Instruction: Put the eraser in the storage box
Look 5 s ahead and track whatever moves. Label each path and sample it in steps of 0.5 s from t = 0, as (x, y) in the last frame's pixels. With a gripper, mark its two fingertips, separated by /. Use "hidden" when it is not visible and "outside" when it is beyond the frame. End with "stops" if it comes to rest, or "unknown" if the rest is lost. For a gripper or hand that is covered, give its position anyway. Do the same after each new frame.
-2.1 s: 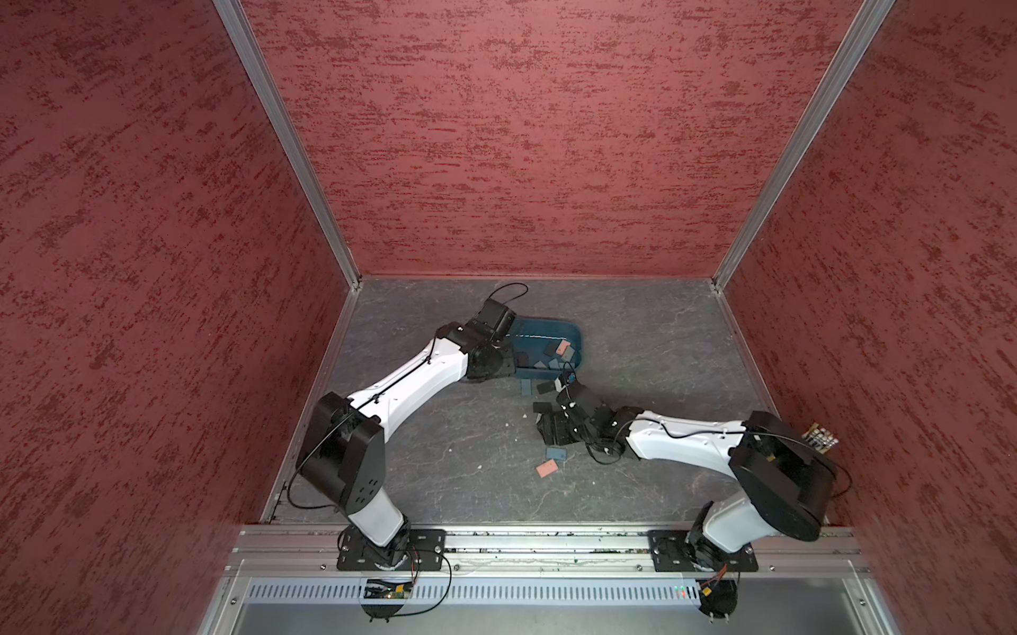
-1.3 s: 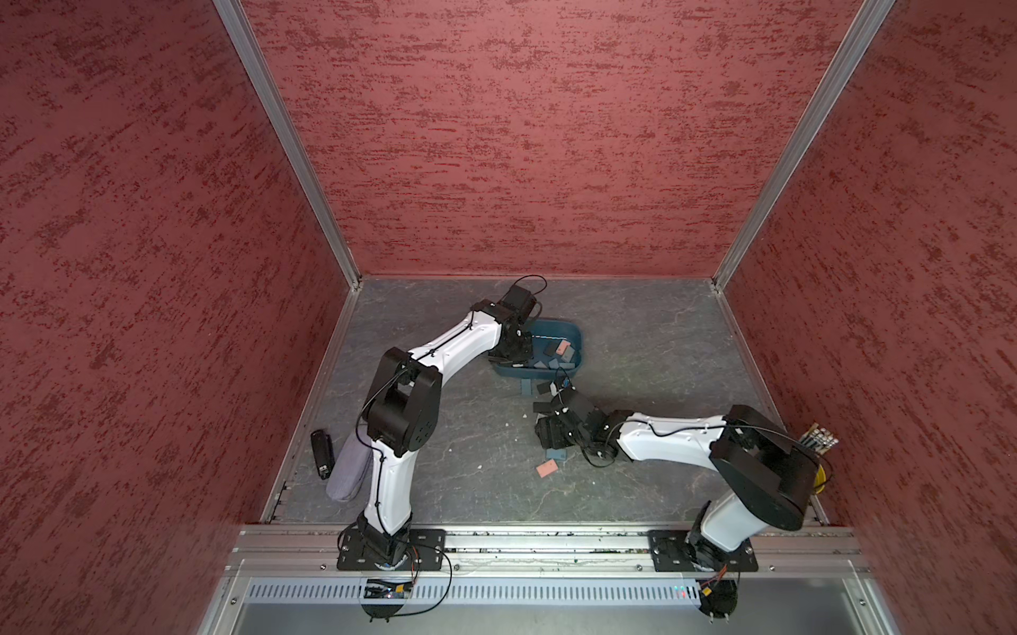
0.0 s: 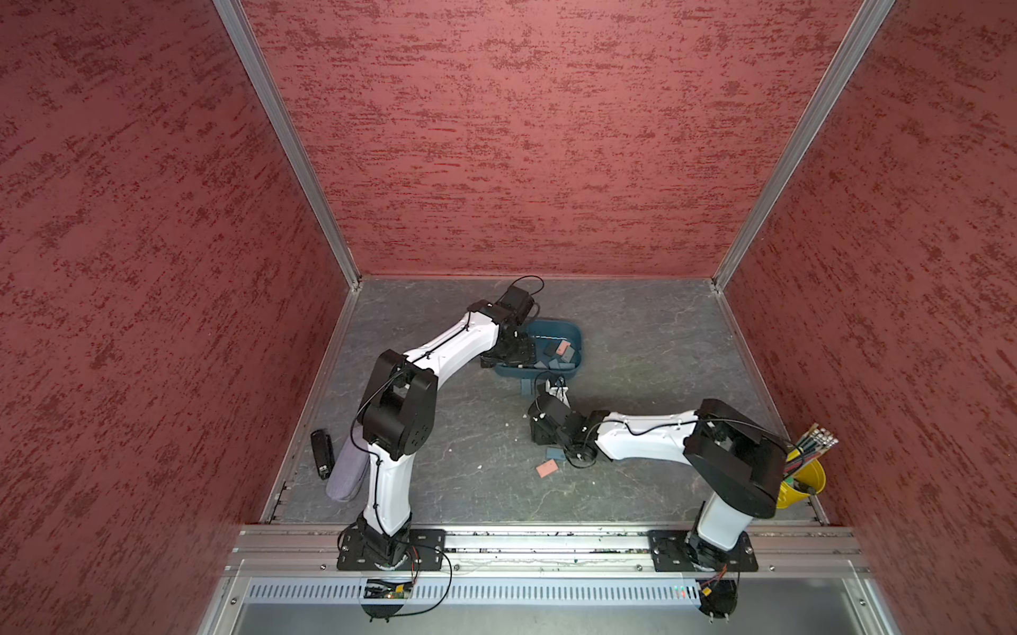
robot's left gripper: (496, 361)/(528, 360) (492, 362)/(527, 360) (497, 342)/(535, 340) (466, 352)/(507, 350) (449, 372)/(490, 373) (448, 374)/(489, 374) (449, 374)/(489, 373) (449, 375)/(490, 375) (449, 376)/(490, 375) (447, 379)/(488, 378) (442, 402)/(484, 397)
robot's right gripper: (532, 422)/(557, 421) (538, 424)/(561, 424) (538, 424)/(560, 425) (533, 424)/(553, 424) (534, 421)/(552, 423) (532, 419)/(550, 421) (534, 419)/(549, 420) (535, 420)/(550, 421) (538, 417)/(554, 418) (543, 402)/(559, 403) (545, 357)/(561, 358)

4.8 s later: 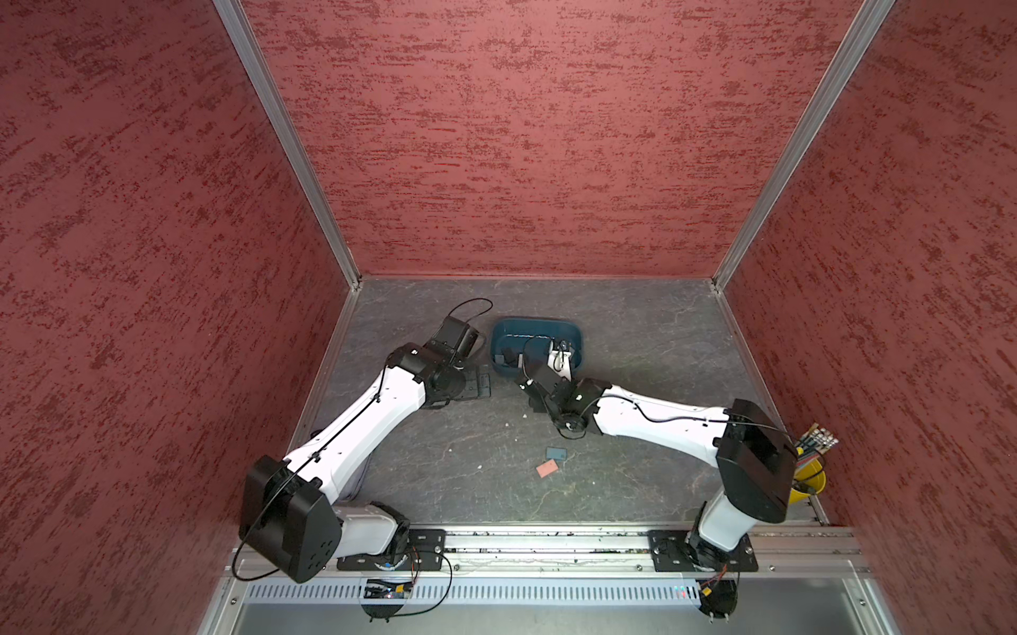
robot's left gripper: (442, 391)/(483, 388) (448, 414)/(490, 410) (469, 432)/(511, 431) (503, 459)/(546, 461) (534, 452)/(575, 458) (542, 453)/(573, 459) (544, 454)/(569, 460) (547, 453)/(564, 457) (537, 436)/(553, 438) (521, 398)/(538, 398) (512, 350)/(529, 349)
robot's right gripper: (541, 374)/(557, 376) (542, 344)/(558, 346) (535, 340)/(569, 342) (577, 337)/(616, 344) (612, 332)/(652, 344) (628, 330)/(668, 346) (627, 331)/(668, 346) (624, 334)/(664, 348) (623, 335)/(663, 350) (617, 349)/(657, 362) (587, 383)/(623, 388)

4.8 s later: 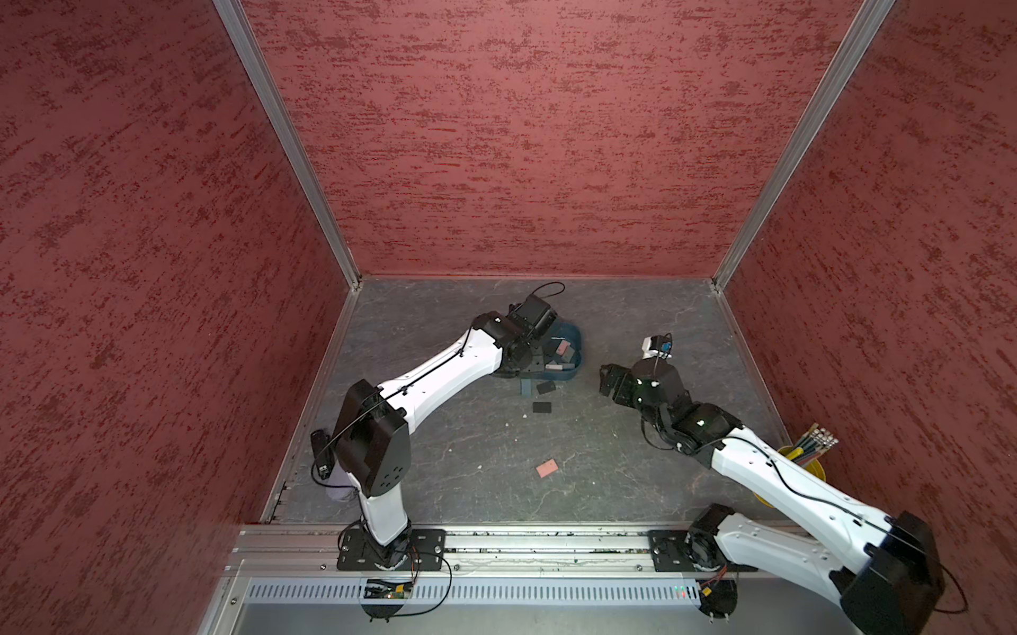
robot's left gripper: (514, 360)/(532, 360) (510, 352)/(528, 351) (497, 343)/(533, 341) (465, 342)/(503, 336) (468, 349)/(505, 342) (465, 348)/(501, 339) (465, 348)/(501, 339) (465, 348)/(501, 339) (465, 348)/(501, 338) (465, 350)/(501, 341) (464, 357)/(502, 349)
robot's right gripper: (600, 371)/(637, 380) (556, 411)/(592, 406) (539, 457)/(574, 441) (540, 481)/(572, 461) (534, 485)/(562, 465) (538, 481)/(561, 465) (537, 478)/(555, 465) (537, 476)/(551, 466) (541, 463)/(555, 454) (537, 403)/(552, 396) (539, 356)/(554, 351)

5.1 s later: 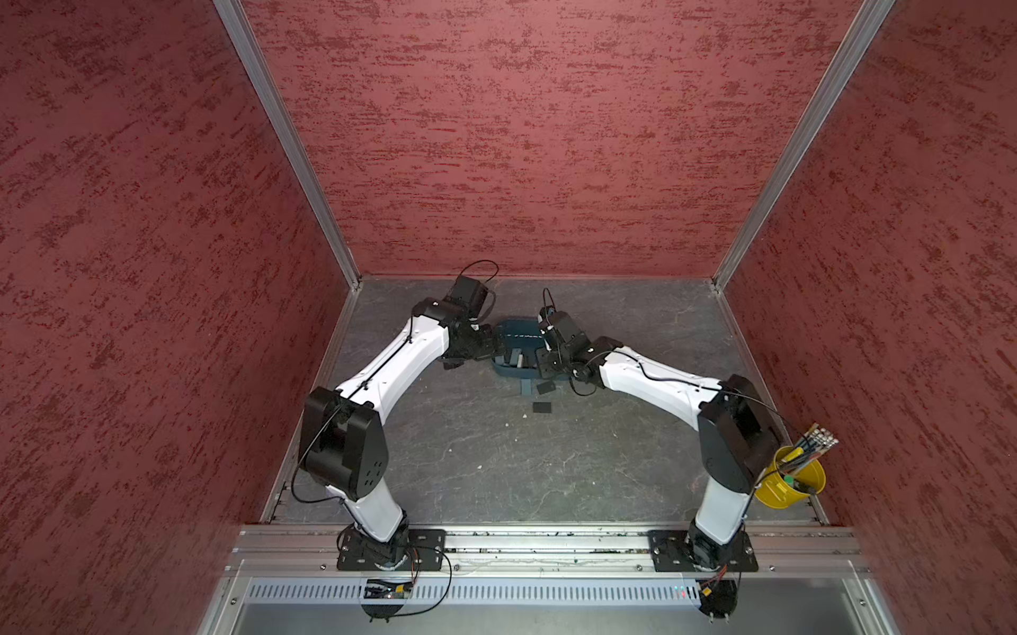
robot's left gripper: (464, 362)/(502, 355) (475, 389)/(513, 383) (491, 395)/(529, 393) (501, 394)/(534, 393) (509, 395)/(532, 395) (512, 394)/(532, 394) (519, 392)/(527, 392) (521, 392)/(525, 392) (521, 395)/(525, 395) (518, 361)/(521, 360) (510, 355)/(513, 355)
robot's right gripper: (541, 356)/(556, 352) (539, 354)/(562, 348) (567, 336)/(605, 333) (584, 340)/(624, 339) (586, 343)/(626, 342) (583, 348)/(622, 346) (581, 351)/(619, 349) (579, 356)/(616, 355) (571, 379)/(607, 377) (554, 398)/(589, 394) (539, 413)/(573, 408)

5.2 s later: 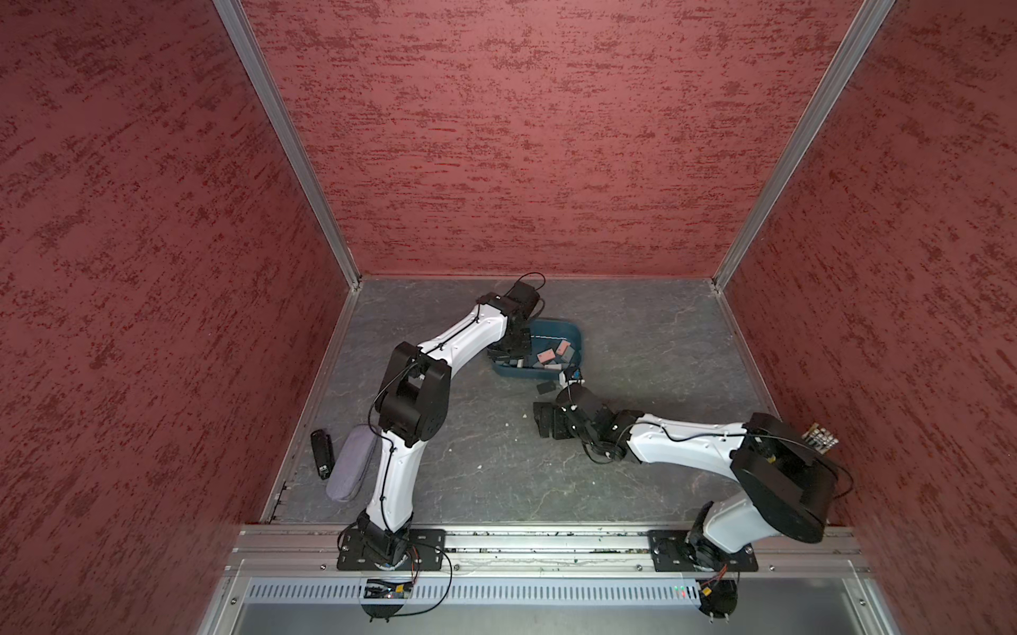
robot's left gripper: (508, 356)/(516, 355) (493, 344)/(530, 343) (459, 346)/(498, 341) (454, 353)/(492, 344) (452, 350)/(489, 341) stops
robot's right gripper: (536, 416)/(571, 412) (531, 409)/(564, 407) (532, 408)/(559, 407) (532, 409)/(556, 409) (531, 411)/(551, 411) stops

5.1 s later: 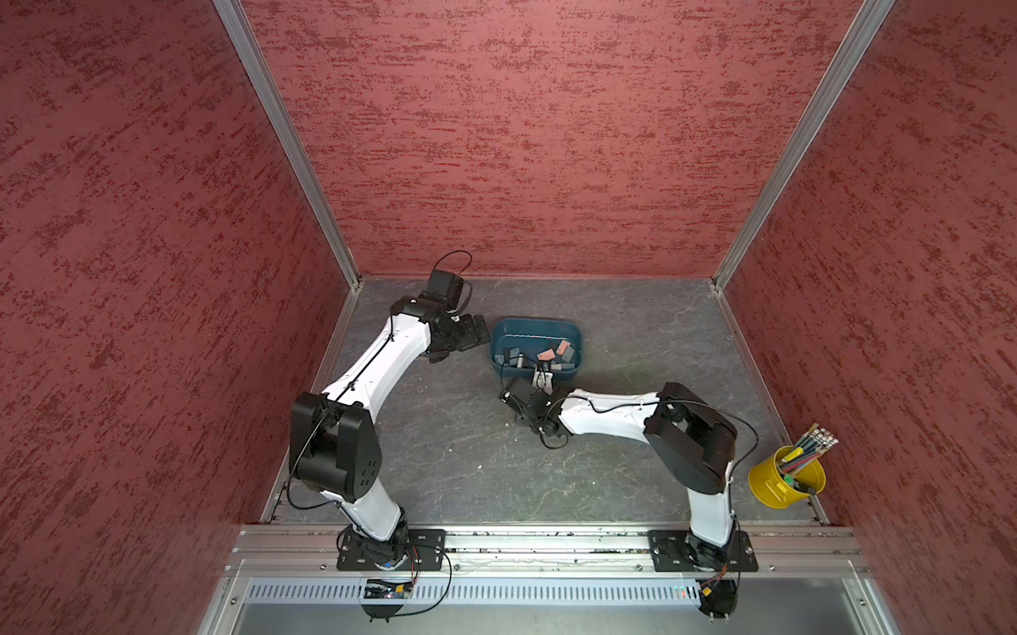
robot's left gripper: (449, 350)/(485, 338) (447, 350)/(483, 337) (449, 350)/(485, 337) (449, 351)/(484, 338) (449, 352)/(485, 339) (450, 354)/(487, 342) (463, 379)/(501, 369) (502, 388)/(540, 381) (528, 385)/(565, 381) (533, 388)/(563, 385) (534, 391)/(560, 388)
robot's right gripper: (523, 406)/(545, 408) (526, 407)/(544, 408) (529, 406)/(544, 407) (533, 403)/(548, 404) (533, 387)/(548, 388) (537, 357)/(553, 358) (538, 351)/(559, 352) (573, 329)/(612, 337) (602, 330)/(641, 340) (606, 337)/(646, 346) (603, 344)/(642, 351)

